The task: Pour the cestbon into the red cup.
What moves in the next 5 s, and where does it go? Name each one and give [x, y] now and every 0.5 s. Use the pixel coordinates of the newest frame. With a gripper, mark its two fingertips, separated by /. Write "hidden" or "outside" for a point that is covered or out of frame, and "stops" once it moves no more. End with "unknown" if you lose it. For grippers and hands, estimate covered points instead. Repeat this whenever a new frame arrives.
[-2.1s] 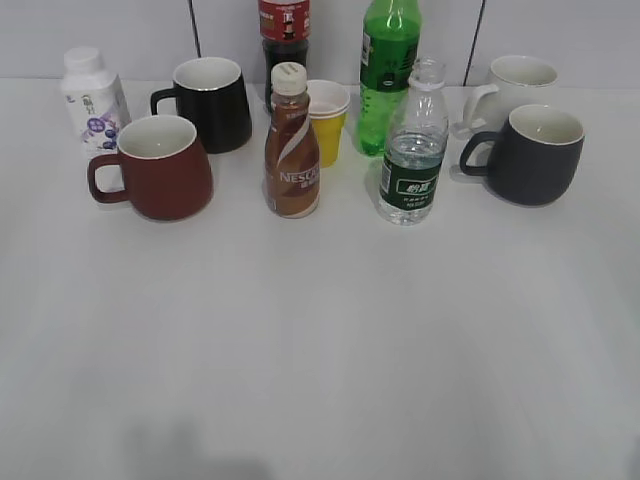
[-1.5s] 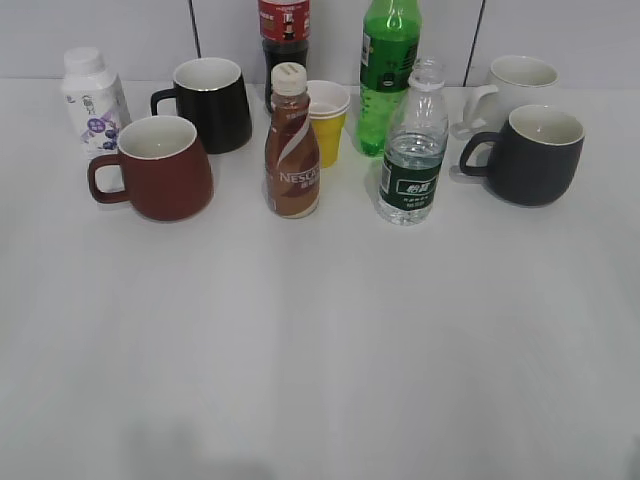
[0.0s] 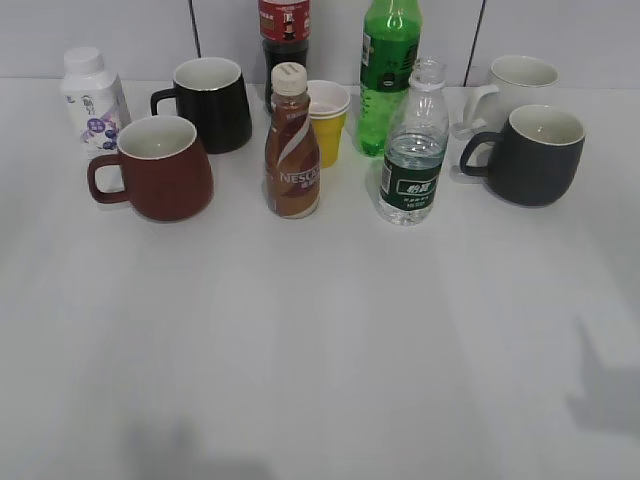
red mug: [157, 168] [157, 168] [157, 168] [157, 168] [157, 168] [157, 167] [160, 165] [161, 159] [138, 145] [121, 140] [121, 151]
robot's left gripper: outside outside outside/[12, 138] [45, 171]/[81, 176] [70, 181]/[102, 186] [74, 170]/[105, 175] [90, 159]/[114, 162] [125, 157]/[130, 158] [93, 116]/[97, 117] [71, 127]/[76, 129] [65, 121]/[70, 122]
robot's right gripper: outside outside [578, 121]/outside [537, 140]/[603, 123] [538, 133]/[604, 116] [538, 131]/[604, 114] [538, 130]/[604, 114] [526, 136]/[591, 113] [449, 162]/[500, 141] [399, 174]/[441, 155] [375, 157]/[413, 138]

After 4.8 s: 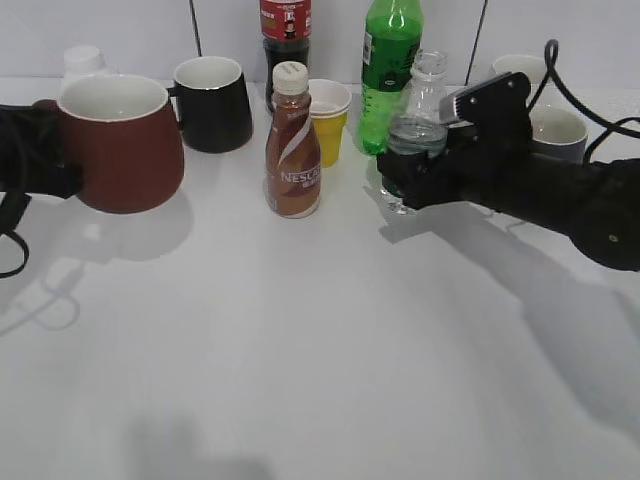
red mug: [115, 143] [130, 161] [233, 224] [286, 247] [307, 243] [327, 240] [326, 245] [326, 249] [326, 250] [325, 255] [326, 243]
clear Cestbon water bottle: [415, 139] [416, 132] [409, 87] [404, 79] [400, 95] [396, 111] [395, 112] [394, 113] [396, 109] [396, 107] [397, 112]
robot's left gripper: [63, 116]/[68, 118] [86, 131]/[90, 133] [200, 191]/[204, 194] [266, 165]/[270, 168] [291, 180]/[294, 184] [302, 184]/[305, 188] [302, 186]/[305, 190] [302, 192]/[305, 195] [302, 192]/[305, 196] [302, 197]/[305, 200] [303, 189]/[306, 193]
robot's right gripper: [384, 162]/[423, 143] [377, 159]/[408, 144] [380, 116]/[411, 90] [378, 110]/[396, 60] [383, 107]/[391, 54] [388, 105]/[387, 55] [387, 100]/[383, 52] [386, 93]/[381, 46] [388, 90]/[383, 42] [388, 87]/[384, 40] [385, 96]/[385, 46]

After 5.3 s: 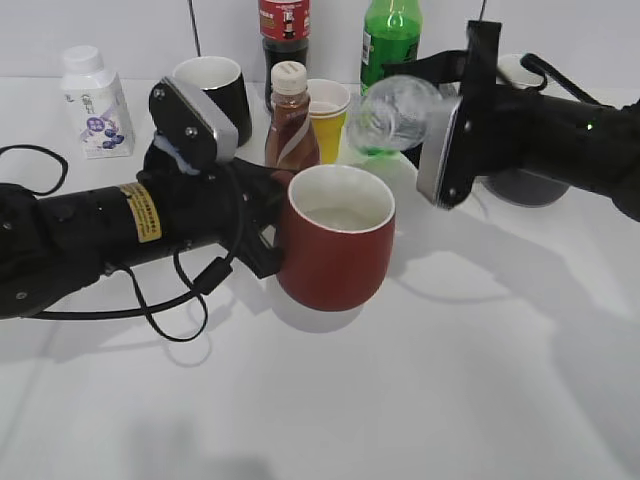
red mug: [327, 236] [281, 198] [180, 156] [172, 142] [179, 147] [182, 154] stops
clear Cestbon water bottle: [398, 115] [426, 55] [439, 50] [441, 49] [441, 50] [441, 51] [431, 80] [420, 108] [410, 118] [402, 125] [403, 127]
robot's left gripper: [300, 182]/[303, 185] [236, 156]/[240, 159] [118, 134]/[123, 136] [117, 129]/[121, 130] [140, 144]/[144, 144] [114, 142]/[140, 146] [85, 148]/[113, 153] [59, 132]/[89, 134] [52, 140]/[83, 142] [54, 146]/[84, 148] [44, 137]/[75, 139]
robot's right gripper: [381, 123]/[389, 71] [381, 90]/[414, 54] [397, 71]/[434, 43] [400, 68]/[438, 42] [402, 68]/[440, 42] [402, 68]/[440, 42] [387, 108]/[421, 88] [380, 140]/[412, 124] [379, 141]/[411, 125] [365, 153]/[397, 135] [370, 160]/[410, 141]

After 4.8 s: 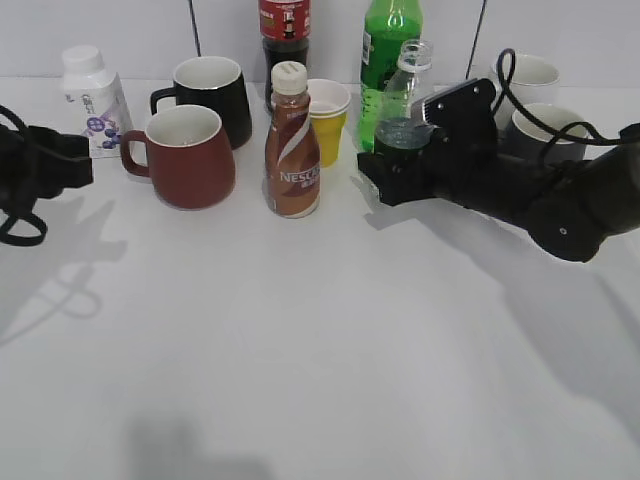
robot's left gripper: [52, 145]/[82, 147] [42, 144]/[73, 146] [34, 162]/[66, 167] outside/[12, 213] outside outside outside outside outside outside outside
robot's right gripper: [365, 161]/[404, 142] [370, 159]/[410, 144] [380, 161]/[421, 146] [378, 176]/[419, 160] [397, 166]/[440, 145] [411, 192]/[454, 174] [461, 180]/[508, 157] [534, 122]/[592, 99] [458, 175]/[499, 144] outside outside

